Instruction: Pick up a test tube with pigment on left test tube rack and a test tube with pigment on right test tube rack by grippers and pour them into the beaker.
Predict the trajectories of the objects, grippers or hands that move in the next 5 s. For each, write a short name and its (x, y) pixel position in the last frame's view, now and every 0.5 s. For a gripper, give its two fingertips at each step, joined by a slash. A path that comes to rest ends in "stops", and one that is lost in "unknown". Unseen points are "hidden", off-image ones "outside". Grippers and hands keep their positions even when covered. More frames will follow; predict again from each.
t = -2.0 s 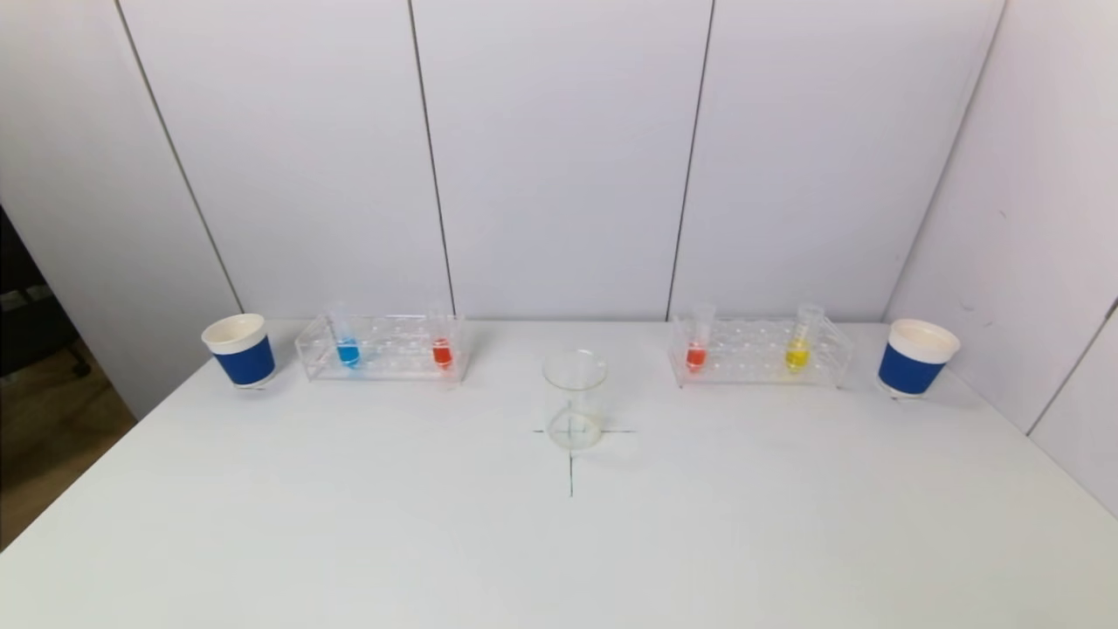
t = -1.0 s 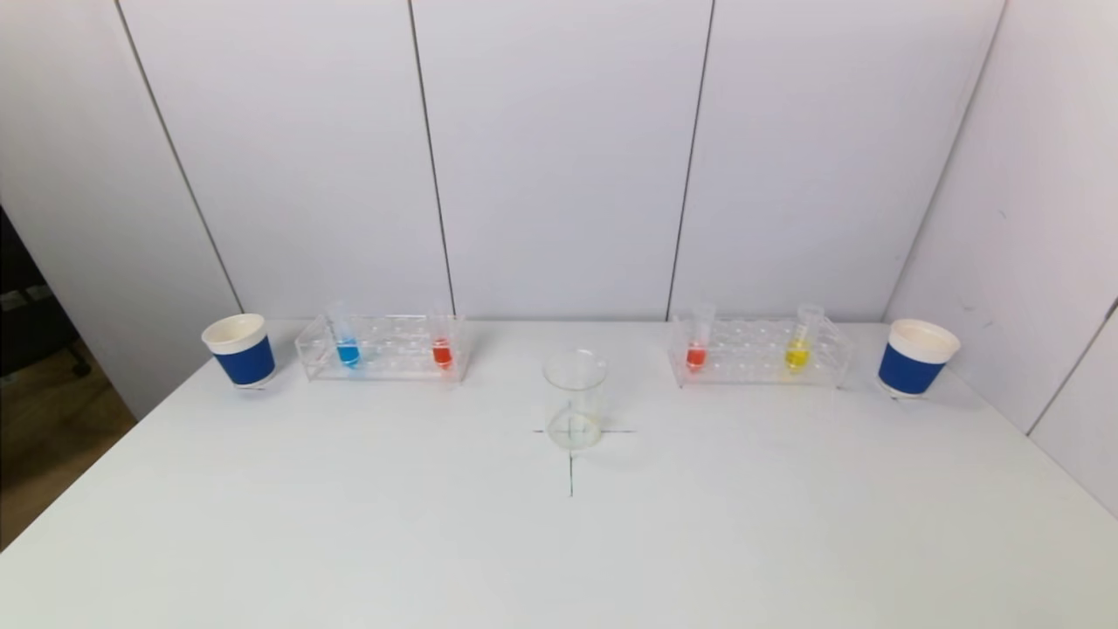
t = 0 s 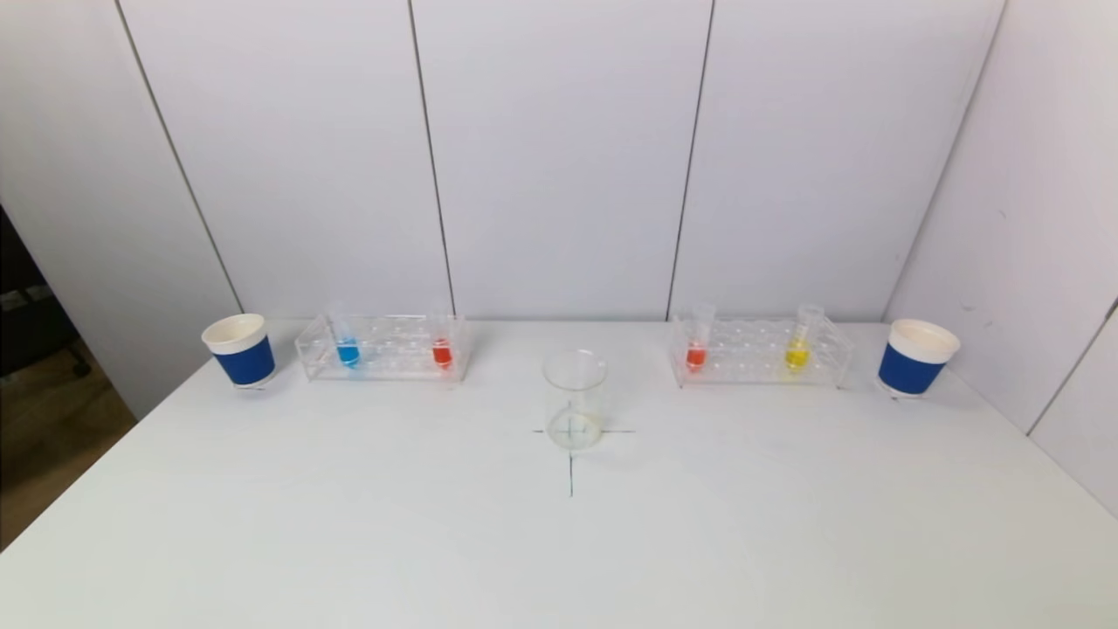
robot's right gripper: outside outside outside (1114, 229)/outside (962, 227)/(1071, 233) (888, 250)/(982, 255) (847, 271)/(930, 275) (823, 297)/(901, 302) (812, 306)/(887, 311) (804, 305)/(876, 309) (796, 310)/(867, 314)

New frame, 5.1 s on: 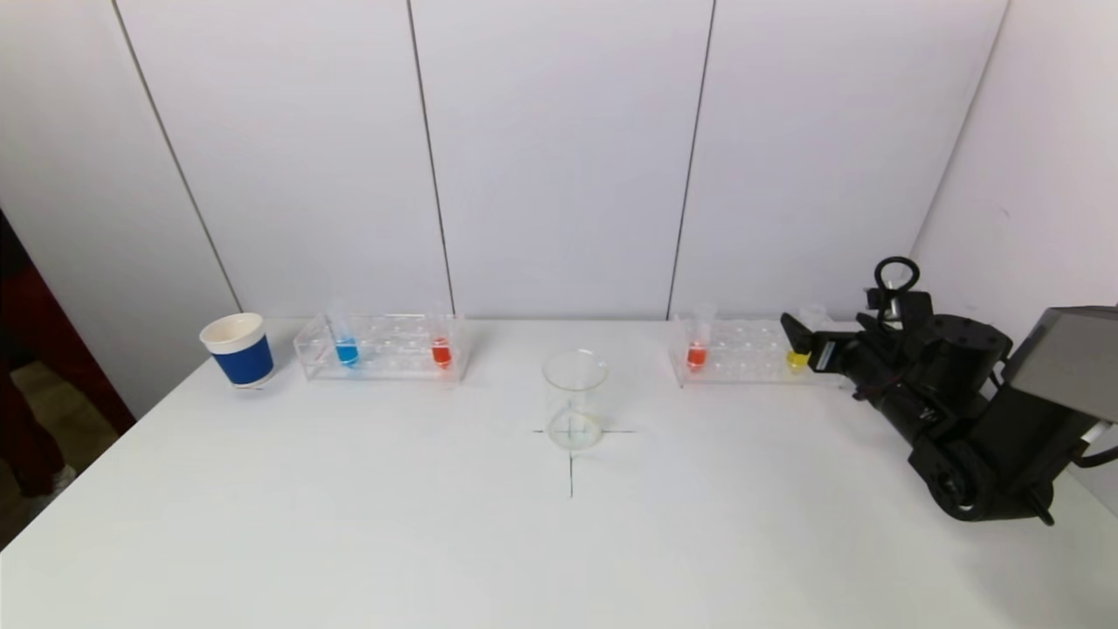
test tube with yellow pigment: (804, 339) (804, 339) (804, 339) (804, 339) (804, 339) (804, 339) (804, 339) (804, 339) (804, 339) (805, 334) (815, 316)
robot's right gripper: (795, 311)/(866, 315) (791, 314)/(860, 319) (789, 310)/(858, 314) (784, 305)/(852, 309) (783, 308)/(850, 311) (782, 309)/(849, 313) (786, 310)/(845, 313) (807, 311)/(824, 312) (808, 311)/(823, 312) (809, 307)/(825, 308) (820, 287)/(837, 288)

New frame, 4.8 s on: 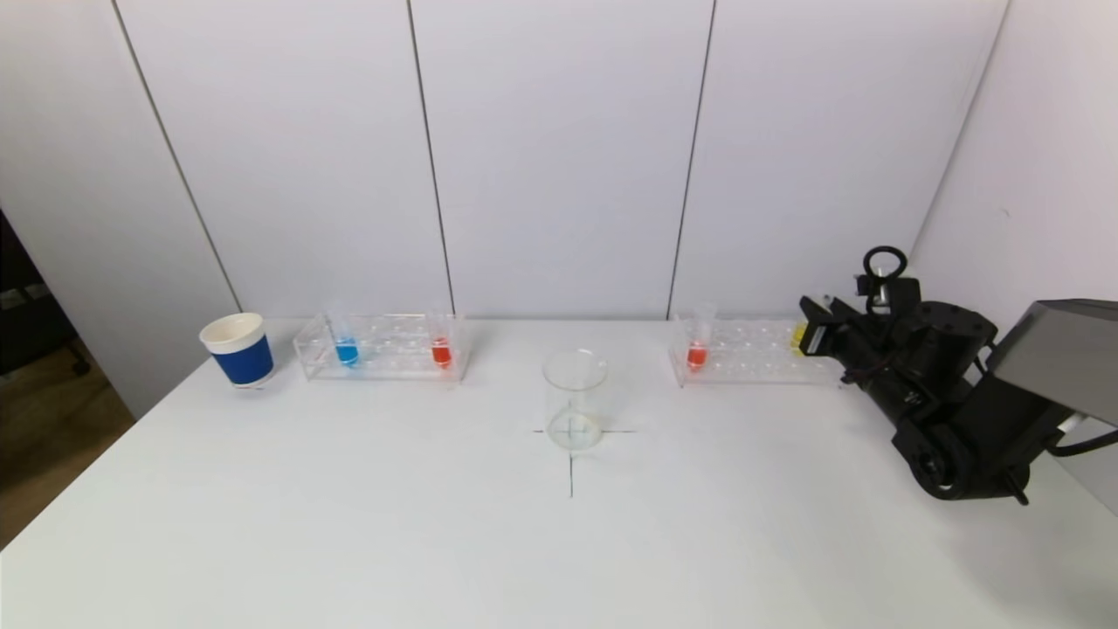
test tube with yellow pigment: (809, 325) (824, 302) (842, 262) (835, 205) (784, 169) (714, 191) (672, 223) (645, 239) (630, 239) (614, 248) (611, 264)
robot's right gripper: (816, 295)/(832, 296) (830, 269)/(847, 269) (847, 228)/(866, 228) (843, 159)/(863, 158) (788, 123)/(808, 121) (709, 150)/(727, 142) (660, 192)/(675, 180) (631, 221)/(642, 204) (611, 225)/(620, 206) (590, 241)/(598, 220) (588, 261)/(593, 241)

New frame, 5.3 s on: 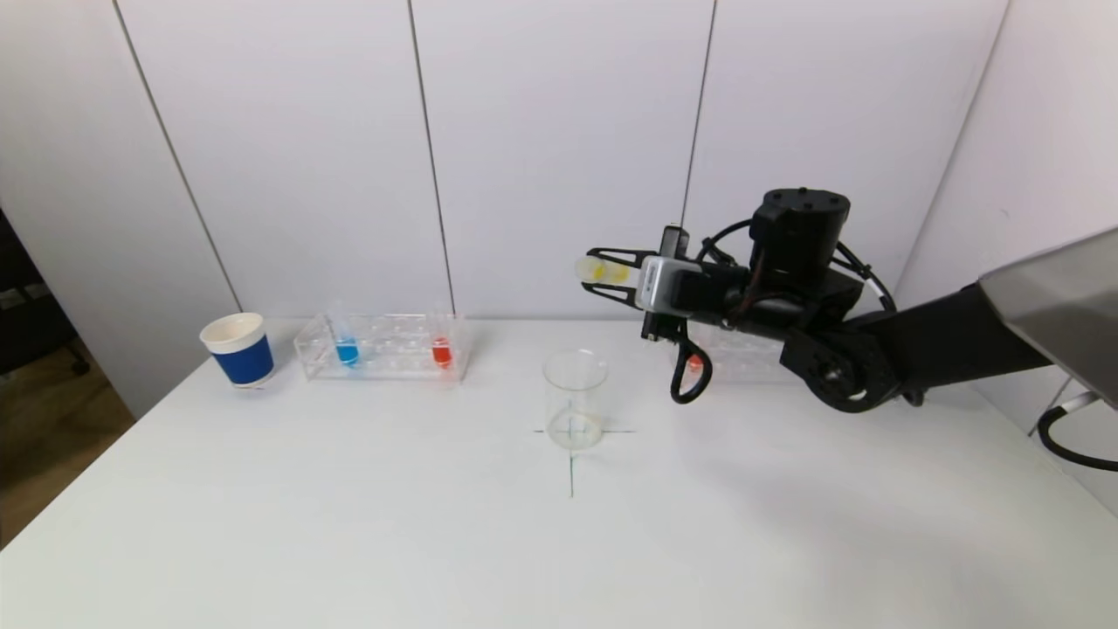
test tube with yellow pigment: (610, 273) (611, 295) (610, 311) (610, 317) stops
robot's right gripper: (589, 268)/(594, 248) (590, 295)/(594, 276) (589, 314)/(592, 295) (592, 323)/(593, 305) (594, 321)/(595, 303) (598, 320)/(597, 303) (591, 324)/(589, 306) stops

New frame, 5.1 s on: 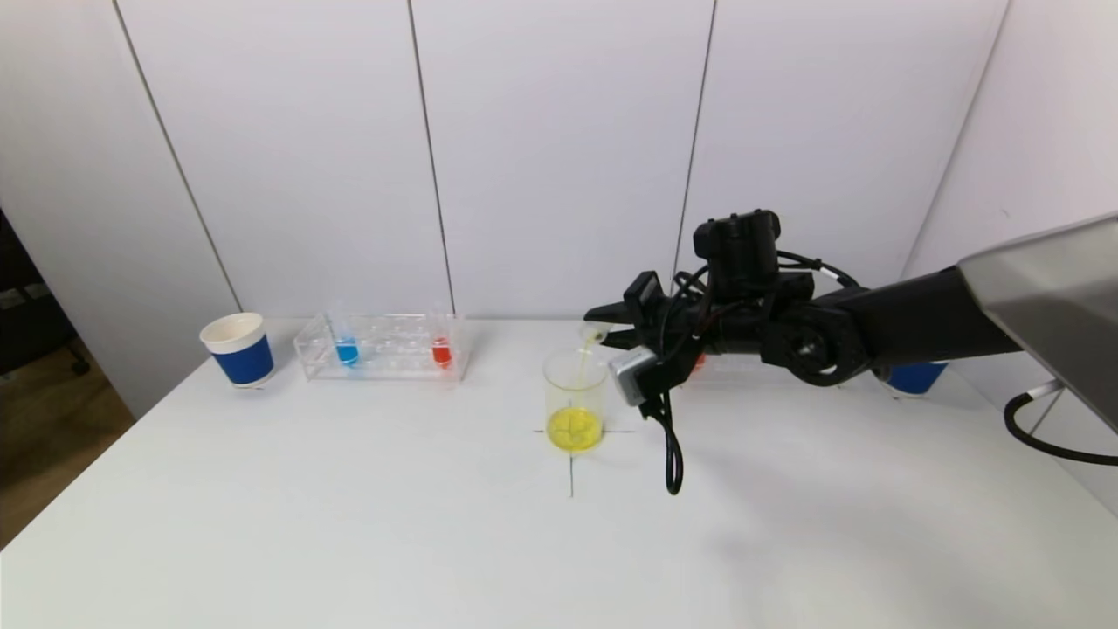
test tube with yellow pigment: (606, 320) (603, 321) (604, 310) (605, 297) (610, 262) (634, 222) (696, 184) (784, 168) (901, 176) (967, 195) (970, 230)
robot's right gripper: (596, 326)/(590, 311) (594, 327)/(586, 312) (593, 323)/(586, 308) (590, 304)/(586, 286) (592, 260)/(596, 240) (615, 201)/(628, 186) (690, 148)/(709, 140) (778, 124)/(798, 121) (903, 127)/(925, 126) (978, 147)/(1001, 148) (969, 192)/(991, 193)

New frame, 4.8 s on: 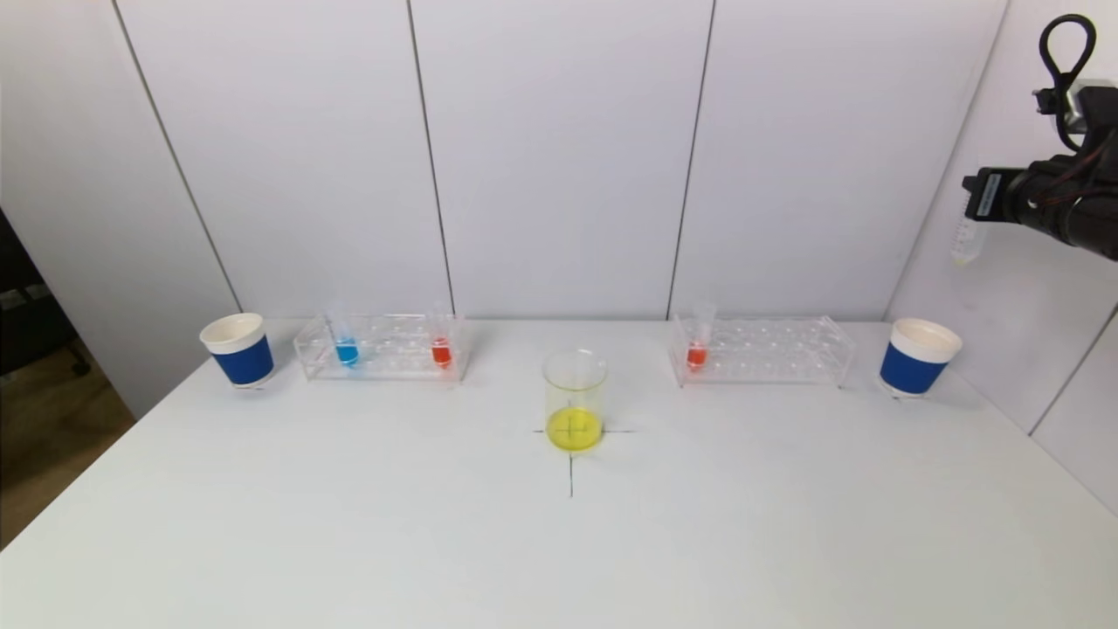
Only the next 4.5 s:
test tube with yellow pigment: (976, 217) (960, 251) (944, 284) (935, 308) (928, 325) (926, 328) (925, 329) (924, 331) (915, 342) (915, 342)
robot's right gripper: (979, 173)/(1001, 174) (957, 212)/(978, 213) (950, 248)/(969, 250) (943, 270)/(961, 273) (934, 289)/(952, 292) (932, 294)/(950, 297) (932, 295)/(950, 298) (928, 294)/(954, 298) (907, 290)/(978, 301) (904, 287)/(982, 299)

